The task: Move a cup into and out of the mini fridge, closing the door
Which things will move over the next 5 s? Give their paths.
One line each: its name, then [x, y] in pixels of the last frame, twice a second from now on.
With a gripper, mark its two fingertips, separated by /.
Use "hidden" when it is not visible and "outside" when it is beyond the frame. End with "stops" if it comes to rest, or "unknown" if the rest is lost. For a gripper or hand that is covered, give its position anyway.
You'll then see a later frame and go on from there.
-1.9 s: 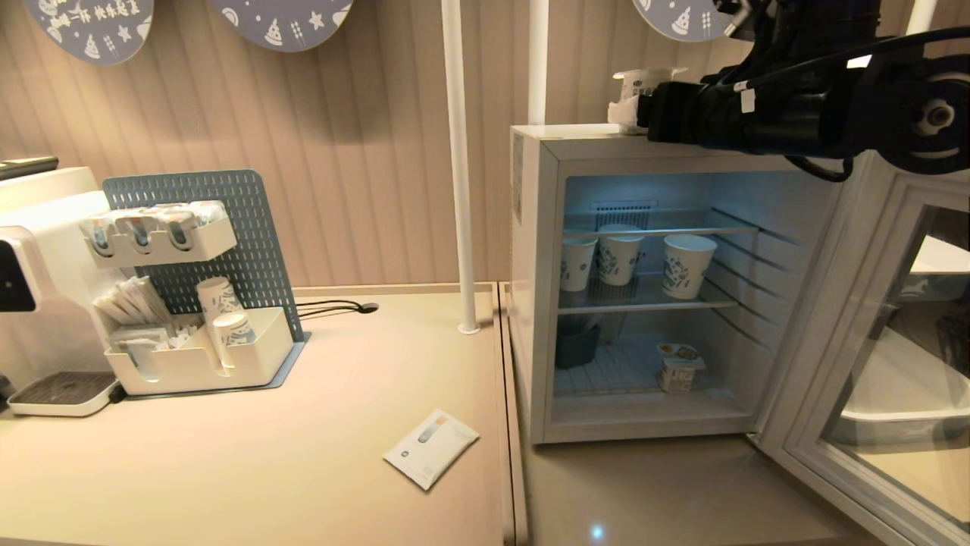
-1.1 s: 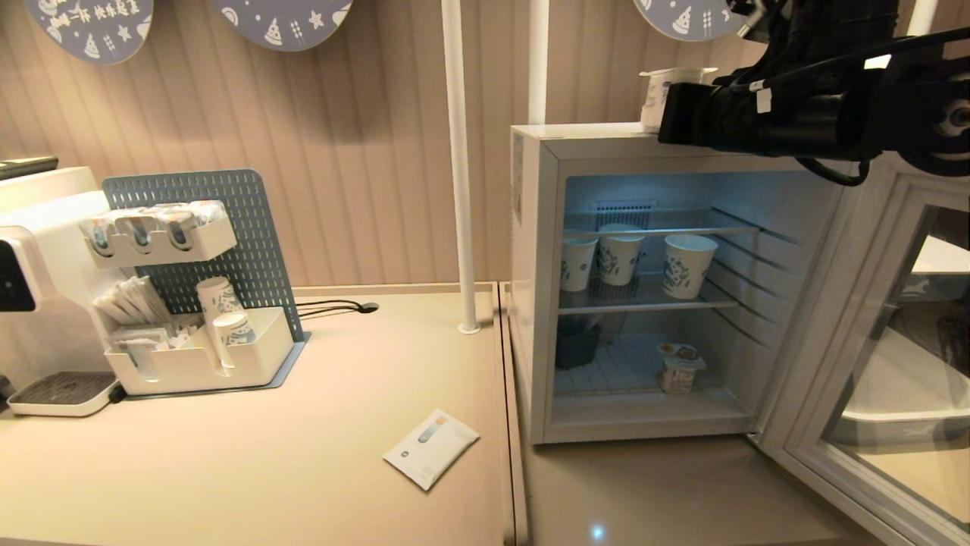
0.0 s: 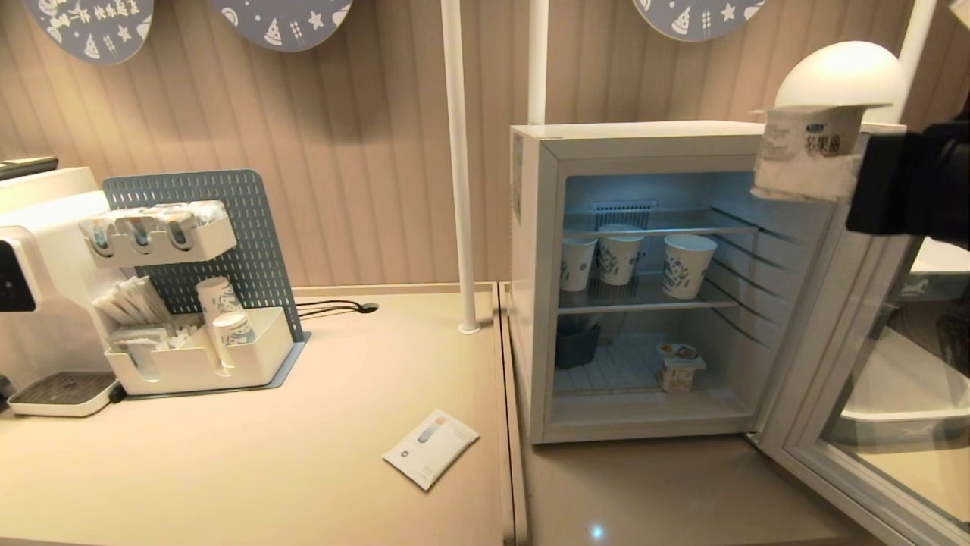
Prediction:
white yogurt cup: [811, 153] [771, 294] [702, 326] [665, 353] [641, 366] [627, 367] [626, 370] stops
robot's right gripper: [753, 192]/[784, 192] [735, 325]/[763, 320] [670, 351]/[695, 348] [651, 375]/[674, 373] [628, 383]/[649, 381] [618, 380]/[637, 379] [615, 384]/[634, 382] [613, 384]/[643, 381] [606, 383]/[653, 378] [615, 393]/[672, 385] [637, 408]/[702, 398]

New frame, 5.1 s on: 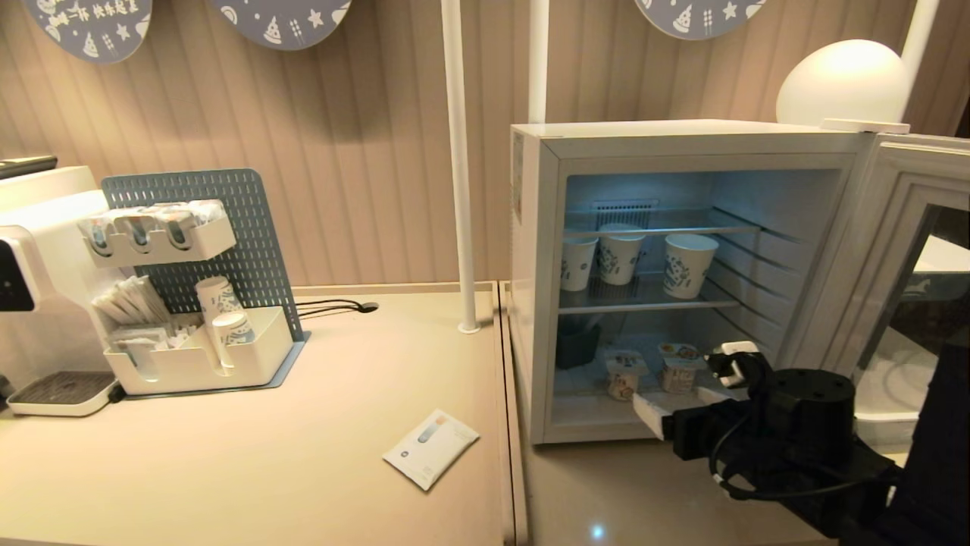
white yogurt cup: [623, 375] [623, 375] [623, 375] [623, 375] [623, 375] [623, 375] [623, 375] [623, 375] [623, 375] [618, 365] [603, 337]
mini fridge glass door: [903, 349] [903, 349] [903, 349] [903, 349] [903, 349] [903, 349] [903, 349] [903, 349] [903, 349] [897, 342] [877, 321]
robot's right gripper: [644, 410]/[707, 401] [744, 404]/[746, 404] [870, 345]/[873, 345] outside outside outside outside outside outside outside outside

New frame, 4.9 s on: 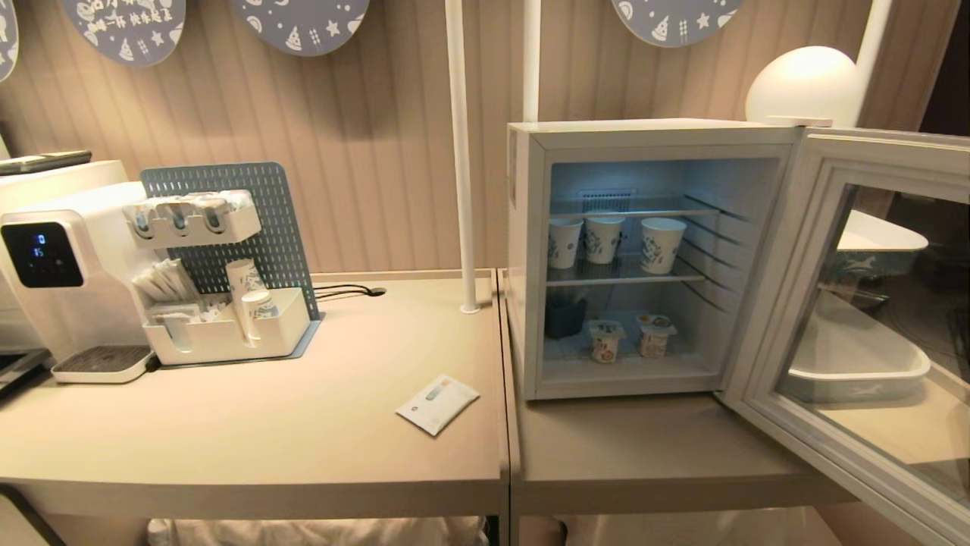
white yogurt cup: [605, 340] [595, 322] [570, 317] [522, 318] [482, 319] [444, 320] stops
mini fridge glass door: [879, 323] [865, 311] [842, 310] [800, 311] [753, 313] [705, 315] [703, 315] [698, 317] [678, 322] [616, 328] [501, 317]
robot's right gripper: outside outside outside outside outside outside [935, 447]/[937, 448] [795, 377]/[795, 377] [749, 398]/[749, 399] [636, 344]/[637, 344] [530, 272]/[532, 272]

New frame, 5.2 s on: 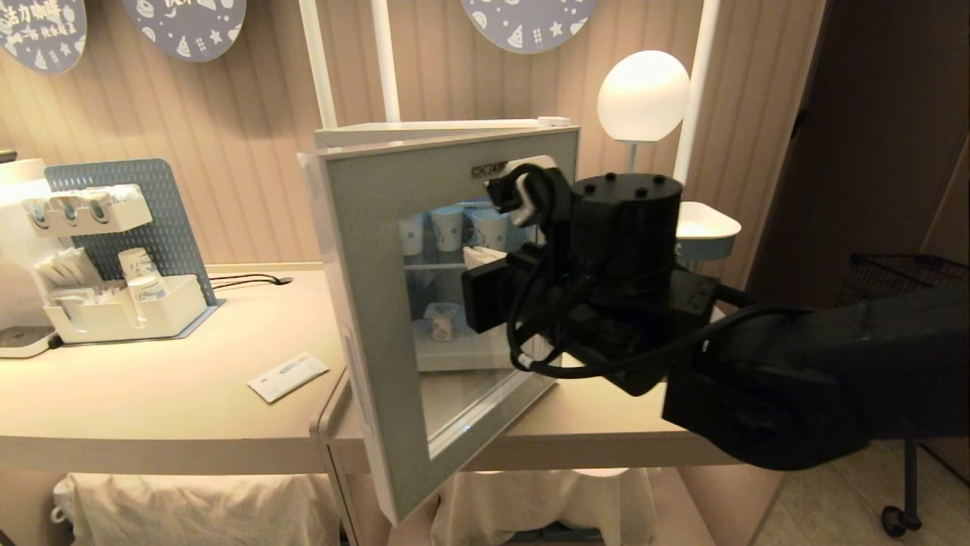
white yogurt cup: [441, 320] hidden [441, 320] [441, 320] [441, 320] [441, 320] [441, 320] [468, 322] [491, 326] [498, 339] [499, 340]
mini fridge glass door: [446, 306] [439, 269] [443, 261] [443, 261] [443, 261] [443, 261] [443, 261] [485, 264] [517, 267] [524, 277] [524, 278]
robot's right gripper: [479, 266]/[481, 266] [429, 282]/[431, 281] [581, 181]/[584, 181] outside outside outside stops

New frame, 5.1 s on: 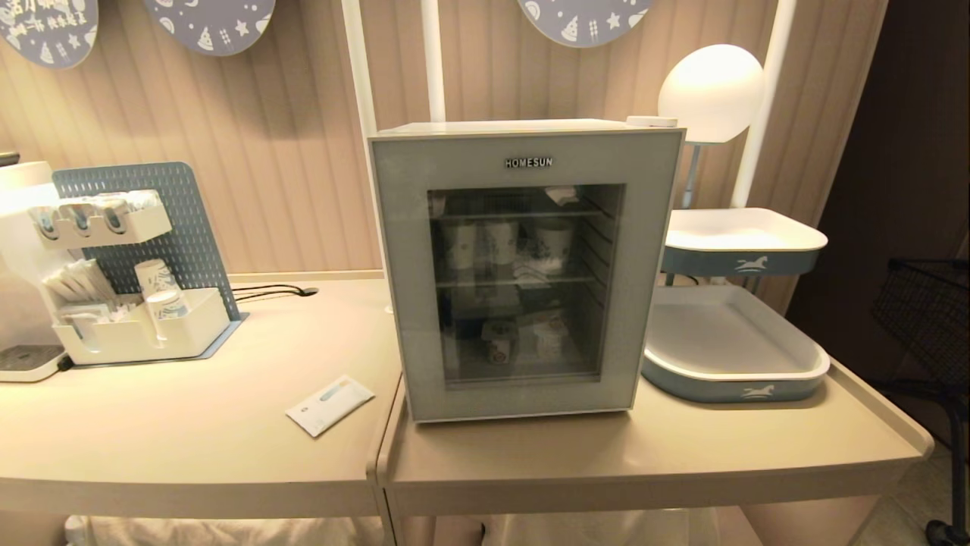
robot's left gripper: outside [0, 165]/[30, 153] [261, 236]/[278, 224] [324, 320]/[313, 328] [352, 322]/[361, 324] [380, 308]/[391, 303] [394, 316]/[407, 311] [369, 340]/[386, 329] [371, 310]/[388, 301] [387, 296]/[407, 288] [403, 307]/[423, 301]

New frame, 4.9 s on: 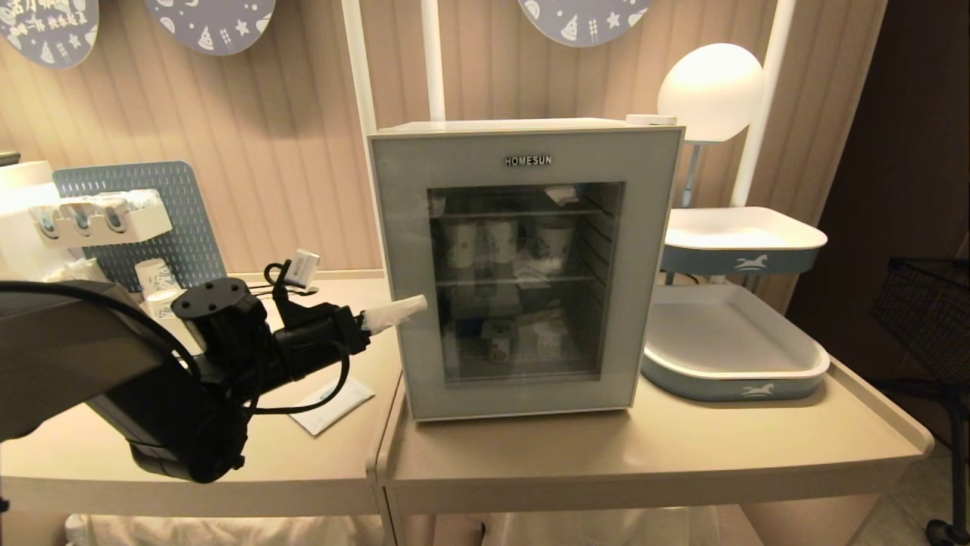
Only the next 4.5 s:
robot's left gripper: [402, 305]/[422, 299] [391, 311]/[416, 306] [380, 308]/[394, 305] [383, 316]/[385, 315] [371, 306]/[390, 300] [380, 310]/[409, 307] [395, 317]/[427, 315] [398, 323]/[430, 323] [392, 320]/[420, 320] [370, 307]/[406, 300]

